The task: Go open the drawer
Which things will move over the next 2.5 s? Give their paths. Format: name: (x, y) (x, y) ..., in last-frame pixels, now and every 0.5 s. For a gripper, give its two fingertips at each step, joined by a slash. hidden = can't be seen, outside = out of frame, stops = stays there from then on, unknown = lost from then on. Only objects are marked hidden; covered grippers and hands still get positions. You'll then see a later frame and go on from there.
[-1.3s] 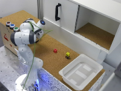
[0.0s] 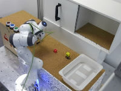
wooden drawer with black handle: hidden hidden (29, 34) (30, 36) (31, 37) (32, 37)
robot gripper: (28, 35)/(29, 36) (30, 37)/(32, 38) (32, 39)/(34, 40) (34, 40)/(35, 42) (35, 41)/(36, 43) (35, 42)/(36, 43)

